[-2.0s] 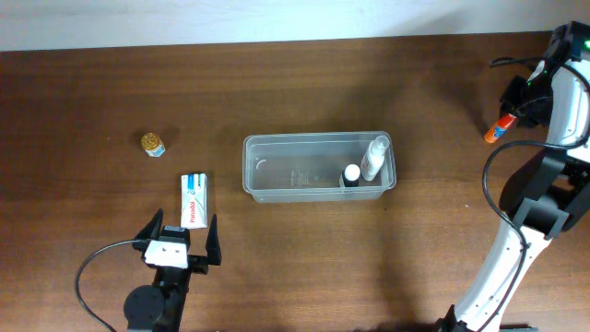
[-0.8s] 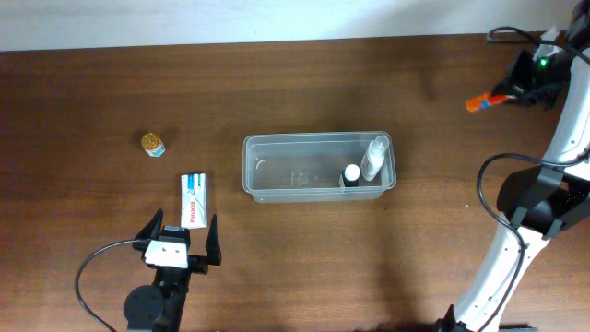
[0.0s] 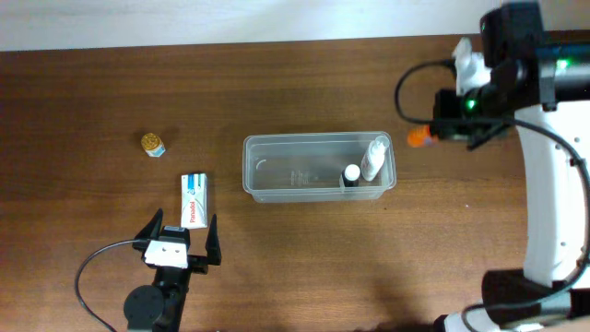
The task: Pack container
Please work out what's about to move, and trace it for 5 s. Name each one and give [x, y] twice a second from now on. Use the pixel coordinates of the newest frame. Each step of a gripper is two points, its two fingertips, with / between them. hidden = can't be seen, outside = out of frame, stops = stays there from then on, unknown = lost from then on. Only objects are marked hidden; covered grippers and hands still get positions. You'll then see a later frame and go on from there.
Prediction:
orange tube with white cap: [428, 136] [406, 168] [396, 166] [386, 164] [381, 165] [379, 168] [379, 172] [383, 175] [380, 177] [367, 179] [366, 179]
robot's right gripper: [433, 127]/[440, 127] [411, 162]/[418, 161] [391, 157]/[399, 156] [386, 158]/[394, 157] [386, 157]/[393, 156] [382, 159]/[390, 158] [381, 164]/[391, 163] [380, 167]/[391, 166] [379, 167]/[391, 166] [378, 167]/[392, 166] [383, 160]/[393, 159]

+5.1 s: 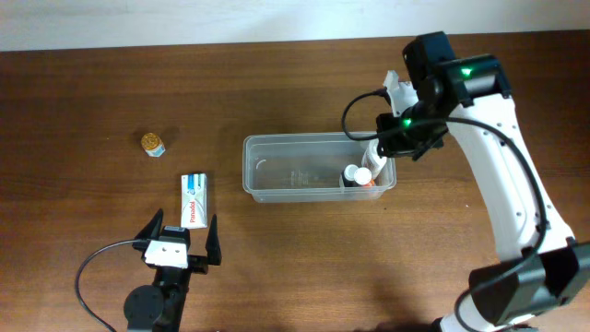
orange tube with white cap: [366, 179] [366, 179] [366, 179] [366, 179] [366, 179] [368, 179] [373, 179] [381, 178] stops
robot's right gripper: [380, 153]/[387, 153] [347, 173]/[348, 173] [350, 175]/[350, 175] [355, 175]/[355, 175] [358, 175]/[358, 175] [359, 176]/[359, 176] [367, 176]/[367, 176] [377, 173]/[378, 173] [382, 175]/[388, 173] [364, 154]/[410, 138] [469, 129]/[523, 140]

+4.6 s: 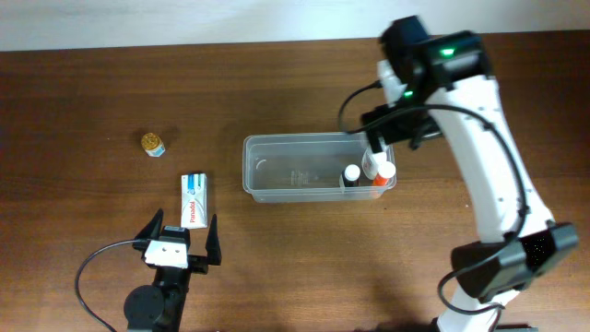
robot's left gripper: [163, 211]/[212, 216] [163, 211]/[212, 216] [163, 211]/[212, 216] [163, 211]/[212, 216] [163, 211]/[212, 216] [163, 211]/[212, 216] [153, 199]/[207, 206] [151, 179]/[207, 192] [159, 151]/[210, 162] [160, 169]/[206, 171] [171, 189]/[213, 190]
robot's right gripper: [372, 149]/[420, 135] [490, 131]/[543, 148] [531, 138]/[580, 167] stops

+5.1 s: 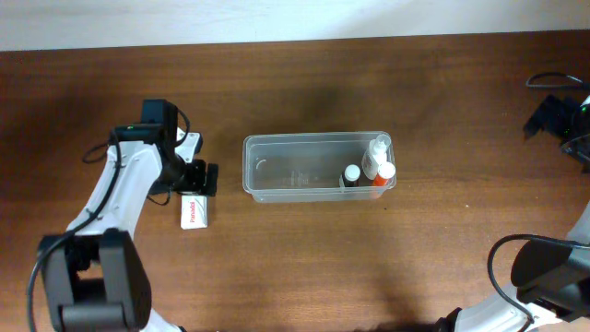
white Panadol box: [194, 200] [194, 200] [194, 200] [194, 200] [191, 201] [187, 203] [185, 200] [199, 164] [231, 154] [265, 152] [280, 156]
robot's left gripper: [173, 192]/[214, 192] [174, 204]/[214, 201] [172, 209]/[212, 205] [168, 210]/[209, 207] [171, 210]/[204, 207] [179, 210]/[196, 208] [180, 211]/[194, 209] [185, 168]/[199, 166] [243, 155]/[258, 158] [274, 150]/[289, 153] [275, 155]/[291, 156]

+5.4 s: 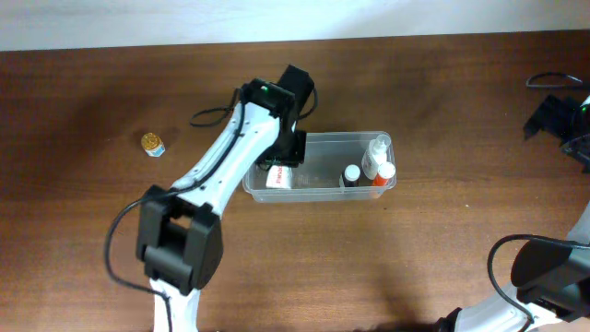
robot's left gripper: [275, 163]/[289, 164] [275, 166]/[290, 168] [277, 172]/[291, 173] [276, 171]/[291, 171] [275, 163]/[289, 164] [271, 163]/[286, 164] [270, 164]/[286, 165] [271, 165]/[286, 165] [269, 166]/[287, 167] [264, 166]/[293, 167] [250, 140]/[285, 143]

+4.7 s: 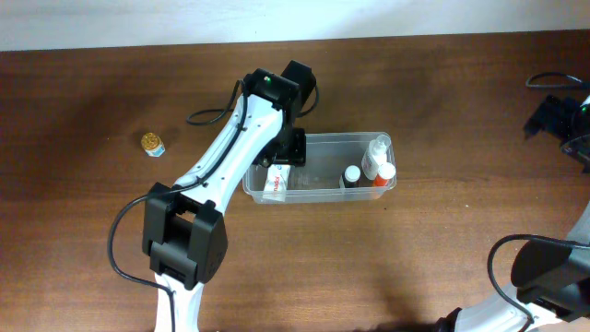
small jar with gold lid: [153, 145] hidden hidden [153, 145] [153, 145] [153, 145] [153, 145] [151, 146] [149, 148] [180, 138] [232, 120]
robot's left gripper: [264, 166]/[293, 166] [206, 120]/[253, 121] [112, 129]/[155, 109] [129, 142]/[166, 124] [131, 142]/[168, 125] [132, 156]/[170, 141] [133, 162]/[170, 148] [142, 158]/[161, 151] [145, 157]/[159, 152] [140, 151]/[155, 145] [173, 106]/[190, 102]

